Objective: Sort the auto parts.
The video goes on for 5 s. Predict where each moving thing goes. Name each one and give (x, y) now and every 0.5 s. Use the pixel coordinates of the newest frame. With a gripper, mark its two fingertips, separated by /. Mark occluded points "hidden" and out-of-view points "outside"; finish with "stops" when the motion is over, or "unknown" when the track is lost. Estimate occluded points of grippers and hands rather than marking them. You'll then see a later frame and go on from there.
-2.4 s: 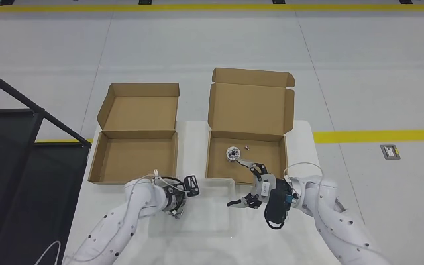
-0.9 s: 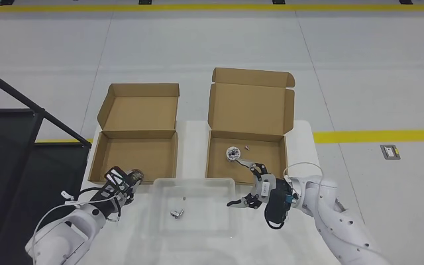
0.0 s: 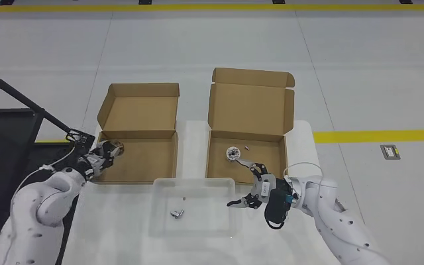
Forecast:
round metal flange: (116, 148) (136, 154) (140, 158) (140, 159) (141, 161) hidden hidden (142, 161) stops
robot's left gripper: (112, 145)/(119, 147) (136, 152)/(140, 156) (138, 154)/(142, 159) (136, 153)/(145, 162) (134, 140)/(152, 162) (155, 150)/(166, 186) (169, 183)/(167, 230) (170, 190)/(162, 239) (173, 197)/(164, 232) (178, 192)/(166, 222) (187, 200)/(177, 220)

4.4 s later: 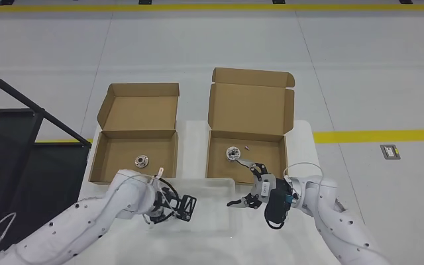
metal elbow fitting: hidden hidden hidden hidden hidden hidden (156, 176) (150, 175) hidden (153, 156) (155, 158)
robot's left gripper: (176, 192)/(163, 224) (187, 197)/(176, 222) (183, 204)/(174, 222) (179, 204)/(171, 222) (177, 209)/(172, 220) (179, 210)/(178, 212) (166, 188)/(166, 191) (147, 176)/(148, 179) (140, 170)/(141, 172) (147, 157)/(148, 159) (157, 159)/(158, 161)

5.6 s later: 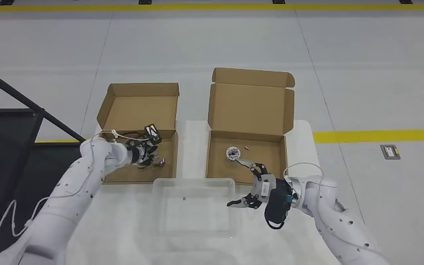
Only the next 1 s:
robot's left gripper: (154, 148)/(160, 158) (154, 137)/(160, 150) (133, 132)/(150, 158)

